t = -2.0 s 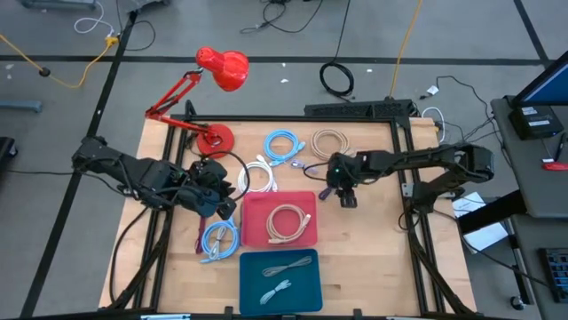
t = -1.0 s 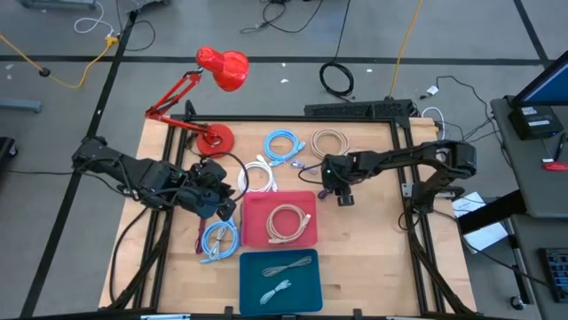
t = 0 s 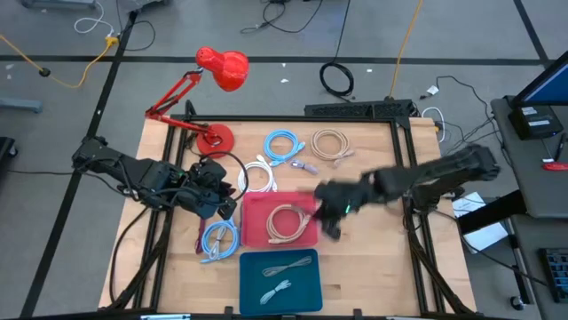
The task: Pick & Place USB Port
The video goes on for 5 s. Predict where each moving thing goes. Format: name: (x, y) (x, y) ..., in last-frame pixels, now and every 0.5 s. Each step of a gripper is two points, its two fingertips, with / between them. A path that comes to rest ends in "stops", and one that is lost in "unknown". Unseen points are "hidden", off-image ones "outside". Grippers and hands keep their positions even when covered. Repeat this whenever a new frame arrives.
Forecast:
dark purple cable bundle: (315, 214) (290, 239) (277, 250) (279, 255) (283, 257) stops
maroon cable bundle: (201, 235) (201, 235) (201, 235) (201, 235) (201, 235) (201, 235) (201, 235) (201, 235) (200, 235) (215, 242) (247, 258)
robot's left gripper: (233, 187)/(236, 190) (240, 191)/(243, 194) (247, 199)/(250, 202) (244, 201)/(247, 204) (195, 204)/(201, 205) (188, 217)/(202, 218) (198, 210)/(210, 211) (193, 213)/(205, 215) (200, 221)/(201, 221) (222, 219)/(223, 220) (264, 261)/(264, 262)
robot's right gripper: (312, 219)/(312, 218) (292, 255)/(292, 255) (282, 260)/(282, 260) (286, 262)/(285, 253) (282, 274)/(280, 264) (296, 244)/(295, 235) (295, 250)/(293, 241) (295, 252)/(294, 242) (295, 252)/(293, 242) (295, 252)/(294, 242) (312, 231)/(311, 221)

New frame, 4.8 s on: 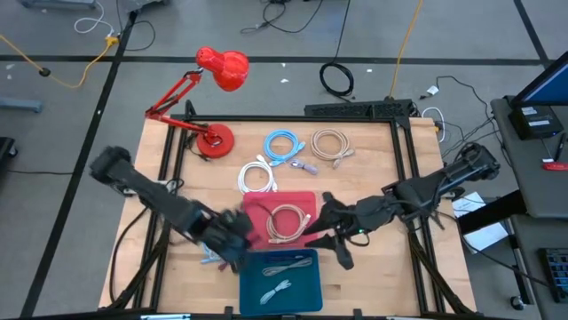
maroon cable bundle: (238, 254) (261, 264) (275, 259) (286, 263) stops
robot's left gripper: (252, 247)/(252, 248) (275, 266)/(275, 267) (287, 259)/(287, 260) (289, 261)/(288, 265) (286, 250)/(286, 255) (256, 181)/(260, 184) (247, 175)/(250, 178) (248, 187)/(251, 190) (249, 189)/(252, 192) (247, 194)/(250, 198) (247, 194)/(250, 197)
robot's right gripper: (304, 245)/(302, 235) (320, 220)/(320, 211) (317, 219)/(318, 210) (318, 219)/(318, 210) (318, 219)/(318, 210) (317, 203)/(320, 195) (338, 153)/(344, 148) (334, 173)/(337, 168) (319, 169)/(322, 165) (333, 158)/(339, 152) (342, 165)/(345, 155)

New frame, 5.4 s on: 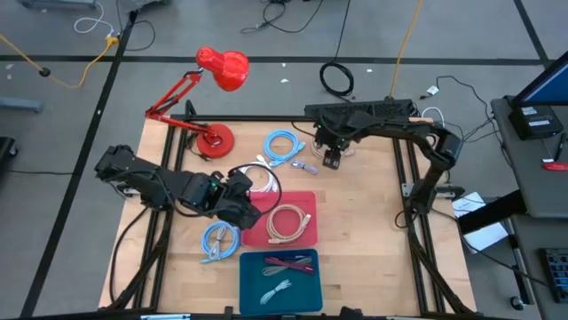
beige coiled cable: (331, 146) (331, 146) (333, 146) (342, 149) (351, 152) (308, 214) (284, 220) (286, 215) stops
robot's left gripper: (247, 194)/(250, 197) (246, 197)/(249, 200) (244, 198)/(247, 201) (244, 198)/(247, 201) (245, 198)/(248, 201) (245, 197)/(248, 200) (242, 203)/(245, 206) (234, 200)/(237, 202) (213, 185)/(216, 188) stops
robot's right gripper: (329, 156)/(333, 146) (328, 160)/(330, 151) (331, 166)/(333, 157) (344, 170)/(344, 169) (340, 161)/(341, 160) (300, 225)/(300, 224) (271, 228)/(272, 227) (281, 227)/(281, 226) (282, 224)/(282, 223) (283, 224)/(284, 223) (277, 227)/(279, 222)

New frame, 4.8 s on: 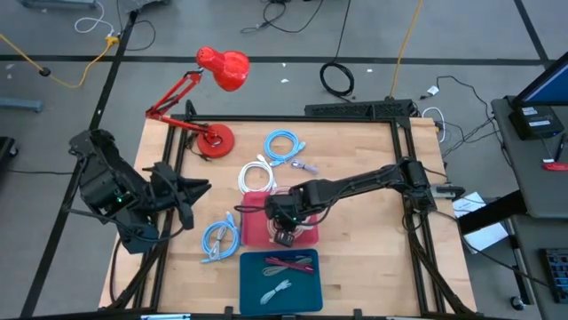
beige coiled cable: (285, 211) (281, 214) (278, 217) (274, 220) stops
blue coiled cable: (282, 147) (282, 147) (282, 147) (282, 147) (282, 147) (282, 147) (282, 147) (287, 149) (296, 149) (292, 192) (275, 221)
silver cable bundle: (304, 166) (304, 166) (304, 166) (304, 166) (304, 166) (304, 166) (304, 166) (305, 170) (308, 179) stops
robot's left gripper: (210, 182)/(212, 185) (210, 181)/(212, 185) (210, 162)/(213, 164) (251, 164)/(255, 165) (271, 153)/(281, 155) (264, 149)/(275, 151) (264, 154)/(275, 155) (269, 159)/(273, 159) (279, 147)/(279, 147) (278, 177)/(278, 177) (258, 215)/(258, 215)
robot's right gripper: (281, 225)/(282, 224) (278, 227)/(281, 219) (279, 219)/(283, 209) (308, 186)/(313, 176) (326, 182)/(330, 170) (333, 185)/(337, 174) (333, 182)/(337, 171) (335, 181)/(339, 170) (335, 180)/(339, 169) (335, 176)/(340, 164) (335, 176)/(340, 164)

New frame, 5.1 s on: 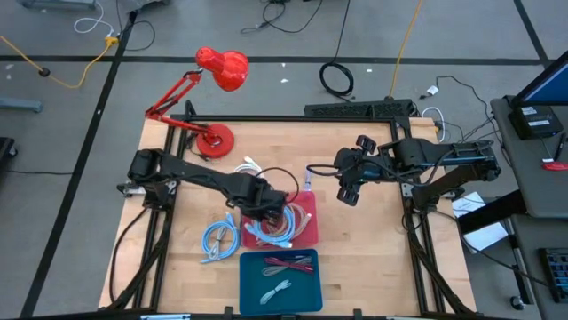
robot's left gripper: (256, 215)/(257, 215) (252, 214)/(256, 216) (246, 194)/(254, 196) (218, 200)/(225, 205) (217, 213)/(224, 218) (223, 217)/(231, 222) (222, 216)/(229, 223) (225, 212)/(232, 219) (227, 214)/(233, 221) (223, 222)/(229, 229) (222, 223)/(228, 231)
robot's right gripper: (335, 176)/(340, 164) (334, 176)/(338, 164) (332, 176)/(336, 164) (330, 176)/(335, 164) (318, 174)/(323, 165) (318, 185)/(318, 176) (311, 179)/(309, 173) (320, 176)/(327, 171) (297, 183)/(307, 180) (300, 185)/(309, 181) (304, 184)/(313, 180)

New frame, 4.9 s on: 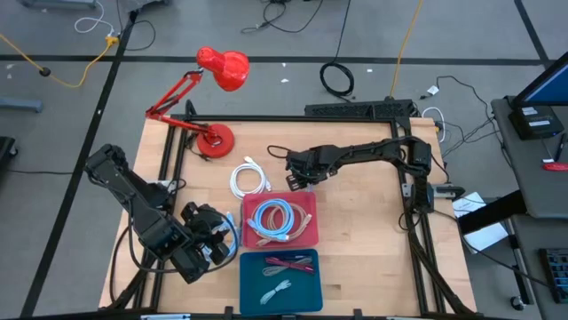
silver cable bundle: (308, 179) (311, 180) hidden hidden (297, 258) hidden (299, 292) stops
robot's left gripper: (222, 223)/(228, 230) (222, 223)/(228, 231) (222, 222)/(228, 229) (222, 221)/(229, 227) (235, 226)/(242, 230) (243, 237)/(249, 242) (242, 236)/(249, 240) (213, 216)/(221, 219) (190, 218)/(198, 221) (206, 237)/(215, 242) (213, 235)/(223, 241)
robot's right gripper: (302, 182)/(311, 179) (307, 184)/(309, 183) (295, 171)/(296, 171) (298, 236)/(298, 235) (291, 274)/(291, 274) (300, 289)/(300, 288) (298, 301)/(297, 293) (288, 298)/(287, 283) (286, 229)/(289, 216) (281, 205)/(286, 194) (278, 198)/(284, 187)

